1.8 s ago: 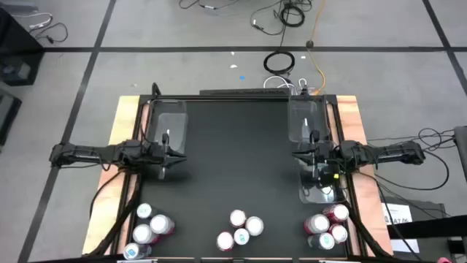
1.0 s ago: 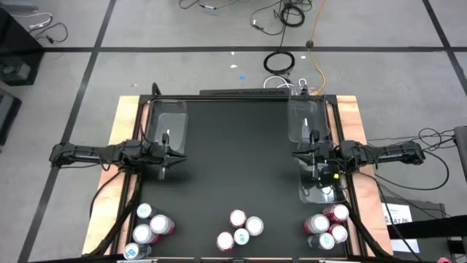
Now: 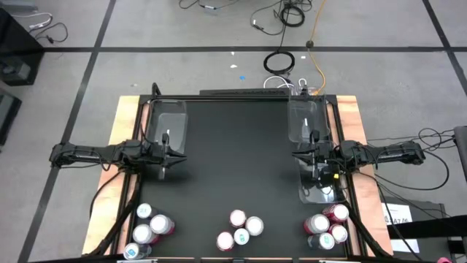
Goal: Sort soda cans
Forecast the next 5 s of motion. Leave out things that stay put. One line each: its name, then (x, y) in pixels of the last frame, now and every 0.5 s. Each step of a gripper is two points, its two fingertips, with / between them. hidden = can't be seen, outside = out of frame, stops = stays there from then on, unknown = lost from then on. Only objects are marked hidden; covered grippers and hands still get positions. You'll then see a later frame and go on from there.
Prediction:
left gripper: (187, 159)/(187, 156) (187, 159)/(187, 156) (187, 159)/(187, 156) (187, 159)/(187, 156) (187, 159)/(187, 156) (187, 159)/(187, 156) (187, 159)/(187, 156) (185, 152)/(185, 150) (182, 144)/(182, 141) (180, 136)/(180, 133) (180, 136)/(179, 130)

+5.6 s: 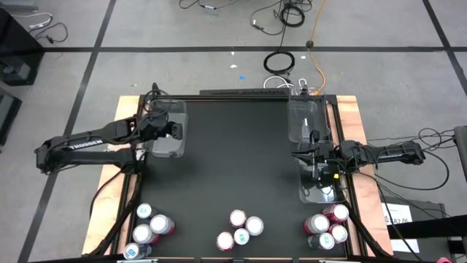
clear plastic bin: (168, 129) (168, 129) (168, 129) (173, 125) (178, 132) (184, 138) (187, 142) (190, 142) stops
left gripper: (180, 138)/(179, 129) (188, 137)/(179, 132) (187, 134)/(183, 134) (190, 133)/(188, 132) (196, 137)/(194, 137) (203, 142)/(200, 142) (207, 144)/(205, 144) (210, 144)/(207, 144) (210, 147)/(203, 146) (205, 155)/(200, 150) (200, 160)/(200, 154)

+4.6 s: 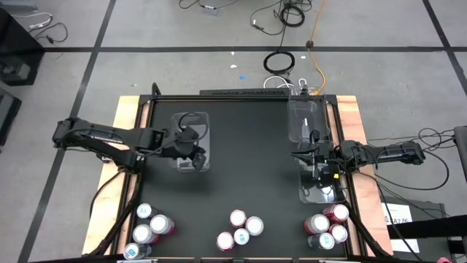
clear plastic bin: (307, 115) (307, 115) (307, 115) (307, 115) (307, 115) (307, 115) (307, 115) (307, 116) (308, 116) (297, 114) (267, 120)
left gripper: (204, 157)/(199, 151) (199, 160)/(199, 154) (197, 159)/(198, 153) (196, 156)/(197, 151) (196, 154)/(196, 150) (185, 154)/(185, 151) (181, 153)/(181, 151) stops
right gripper: (292, 153)/(292, 155) (291, 152)/(291, 155) (291, 149)/(291, 152) (289, 140)/(289, 144) (277, 130)/(277, 140) (280, 119)/(273, 126) (288, 114)/(278, 119) (291, 116)/(282, 119) (289, 119)/(286, 120) (278, 118)/(276, 119) (251, 126)/(249, 127)

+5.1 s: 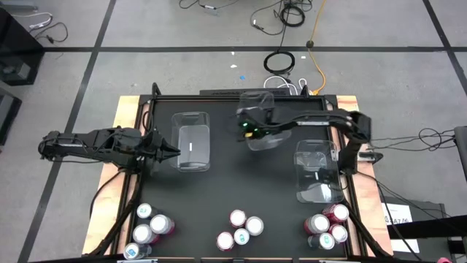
clear plastic bin: (260, 121) (244, 135) (234, 143) stops
clear plastic bin: (318, 172) (318, 172) (318, 172) (318, 172) (318, 172) (318, 172) (318, 172) (318, 172) (318, 172) (315, 170) (296, 159)
right gripper: (244, 128)/(242, 129) (227, 141)/(225, 142) (217, 149)/(215, 150) (215, 146)/(212, 147) (215, 148)/(212, 149) (220, 148)/(214, 150) (234, 158)/(227, 161) (248, 169)/(240, 172) (290, 182)/(282, 186) (294, 178)/(291, 180) (280, 167)/(277, 168)

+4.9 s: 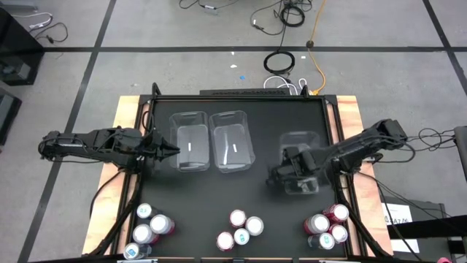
clear plastic bin: (300, 163) (282, 145) (274, 146) stops
left gripper: (180, 152)/(180, 149) (180, 152)/(180, 148) (180, 152)/(180, 148) (180, 152)/(180, 148) (180, 152)/(180, 148) (180, 152)/(180, 148) (180, 152)/(180, 148) (180, 152)/(180, 148) (182, 152)/(182, 148) (189, 151)/(189, 148) (194, 158)/(194, 154)
right gripper: (283, 172)/(281, 172) (266, 150)/(263, 150) (256, 149)/(254, 150) (253, 149)/(251, 150) (253, 149)/(251, 150) (254, 150)/(252, 150) (255, 150)/(252, 150) (256, 148)/(250, 150) (251, 145)/(245, 148) (239, 148)/(236, 152) (234, 154)/(231, 158)

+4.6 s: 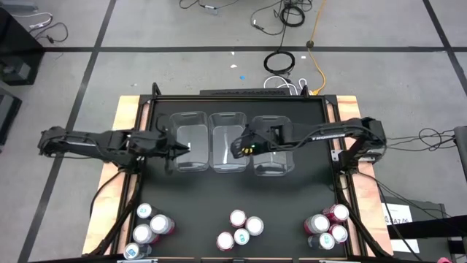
left gripper: (190, 151)/(190, 148) (195, 159)/(195, 156) (199, 167)/(199, 164) (197, 167)/(197, 163) (193, 164)/(194, 161) (190, 163)/(191, 161) stops
right gripper: (237, 148)/(234, 153) (233, 156)/(231, 159) (230, 163)/(227, 166) (231, 165)/(228, 168) (234, 165)/(231, 168) (246, 172)/(244, 175) (268, 183)/(266, 186) (278, 185)/(277, 188) (278, 185)/(277, 188) (276, 182)/(276, 186) (275, 180)/(274, 184)

